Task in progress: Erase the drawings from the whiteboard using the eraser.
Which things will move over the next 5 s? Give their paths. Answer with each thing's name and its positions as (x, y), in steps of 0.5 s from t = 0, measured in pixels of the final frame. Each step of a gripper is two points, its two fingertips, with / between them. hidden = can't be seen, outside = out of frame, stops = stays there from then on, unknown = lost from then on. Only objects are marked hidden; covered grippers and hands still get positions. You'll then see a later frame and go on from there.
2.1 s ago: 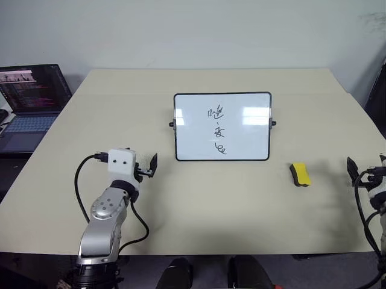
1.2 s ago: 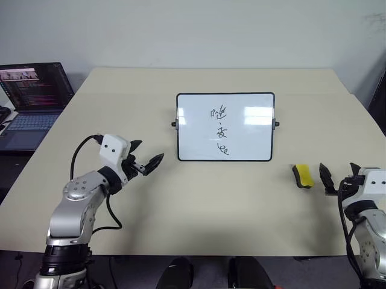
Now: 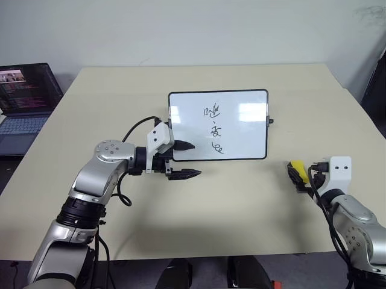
yellow and black eraser: (297, 172) (297, 166) (296, 158) (275, 144) (231, 119) (219, 104) (211, 109) (212, 112) (209, 110) (211, 103) (207, 113)
left gripper: (201, 172)/(195, 147) (200, 171)/(192, 147) (198, 169)/(189, 146) (196, 158)/(182, 137) (190, 143)/(171, 126) (190, 145)/(172, 128) stops
right gripper: (288, 166)/(314, 163) (287, 161)/(309, 158) (286, 154)/(303, 153) (265, 142)/(280, 140) (222, 119)/(235, 114) (211, 105)/(224, 98) (206, 112)/(217, 104) (206, 115)/(217, 106) (204, 113)/(214, 105) (206, 106)/(216, 97) (202, 116)/(212, 107)

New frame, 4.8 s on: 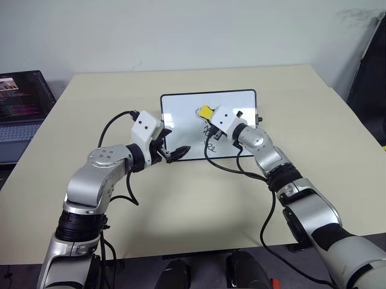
yellow and black eraser: (209, 115) (206, 109) (202, 112) (206, 110) (210, 106) (217, 116) (220, 116) (224, 109) (222, 107) (218, 107) (214, 116)
right gripper: (204, 119)/(213, 110) (200, 112)/(210, 103) (197, 116)/(206, 107) (201, 113)/(210, 104) (206, 110)/(215, 101) (212, 120)/(221, 111) (215, 120)/(224, 111) (220, 113)/(229, 104) (217, 110)/(226, 101) (213, 111)/(223, 102) (209, 119)/(218, 110)

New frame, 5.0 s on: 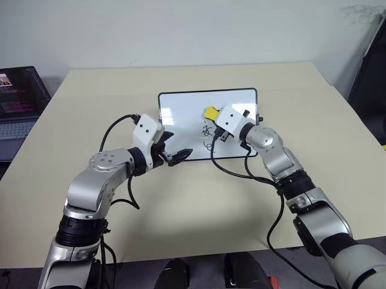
yellow and black eraser: (214, 116) (221, 101) (217, 116) (241, 126) (247, 155) (236, 126) (227, 126) (221, 131) (217, 132) (217, 138) (217, 122)
left gripper: (193, 149)/(174, 134) (193, 150)/(174, 134) (193, 150)/(174, 134) (182, 151)/(162, 138) (169, 151)/(149, 139) (183, 154)/(164, 138) (183, 157)/(165, 142) (183, 158)/(165, 143) stops
right gripper: (209, 119)/(218, 110) (215, 104)/(226, 96) (212, 119)/(221, 110) (229, 124)/(245, 122) (239, 157)/(249, 149) (230, 129)/(236, 119) (222, 130)/(226, 119) (217, 136)/(220, 124) (214, 137)/(216, 126) (213, 143)/(214, 132) (212, 127)/(215, 115)

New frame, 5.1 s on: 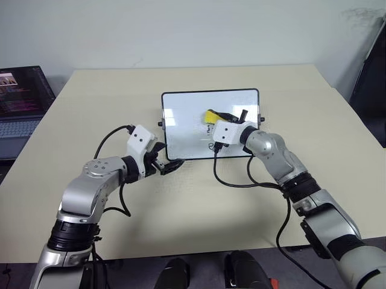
yellow and black eraser: (217, 119) (216, 126) (214, 120) (215, 124) (218, 131) (221, 124) (220, 123) (218, 135) (228, 146) (252, 159) (232, 140)
left gripper: (185, 160)/(166, 145) (185, 160)/(167, 145) (185, 160)/(168, 145) (185, 160)/(168, 145) (186, 160)/(169, 145) (186, 160)/(169, 146) (185, 162)/(168, 147) (184, 163)/(166, 149) (178, 164)/(160, 151) (172, 164)/(153, 152) (177, 172)/(160, 157)
right gripper: (212, 123)/(215, 112) (212, 132)/(215, 121) (210, 125)/(213, 114) (212, 129)/(215, 118) (214, 136)/(217, 125) (217, 128)/(221, 118) (216, 128)/(221, 117) (214, 140)/(219, 130) (223, 150)/(229, 140) (245, 162)/(252, 153) (227, 144)/(232, 133)

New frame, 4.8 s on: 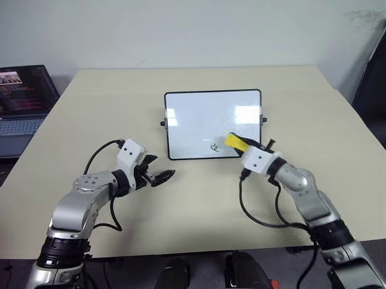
yellow and black eraser: (238, 143) (224, 134) (220, 149) (224, 149) (223, 139) (221, 142) (219, 151) (224, 130) (225, 143) (224, 150) (223, 150)
left gripper: (176, 170)/(158, 157) (180, 174)/(164, 158) (179, 174)/(163, 158) (179, 176)/(164, 159) (180, 176)/(165, 159) (182, 176)/(167, 159) stops
right gripper: (232, 147)/(236, 136) (218, 138)/(224, 128) (215, 154)/(218, 144) (220, 154)/(222, 143) (218, 144)/(222, 133) (217, 147)/(220, 137) (215, 156)/(218, 146) (220, 134)/(223, 124) (221, 149)/(224, 138) (220, 156)/(222, 145) (218, 155)/(222, 144)

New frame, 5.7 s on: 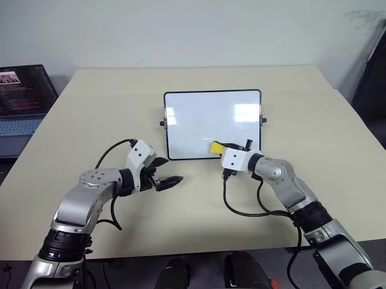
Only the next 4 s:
yellow and black eraser: (221, 149) (222, 143) (223, 150) (225, 131) (264, 144) (281, 157) (288, 161) (288, 165) (288, 168)
left gripper: (183, 177)/(169, 161) (183, 177)/(169, 161) (183, 178)/(169, 161) (184, 178)/(169, 161) (201, 169)/(188, 149) (229, 179)/(224, 152) (219, 175)/(211, 153) (193, 166)/(176, 154) (166, 161)/(141, 158)
right gripper: (217, 154)/(221, 143) (218, 148)/(223, 137) (219, 155)/(224, 144) (220, 136)/(227, 126) (258, 146)/(270, 140) (274, 156)/(288, 153) (278, 158)/(296, 155) (272, 160)/(295, 157) (274, 169)/(302, 166)

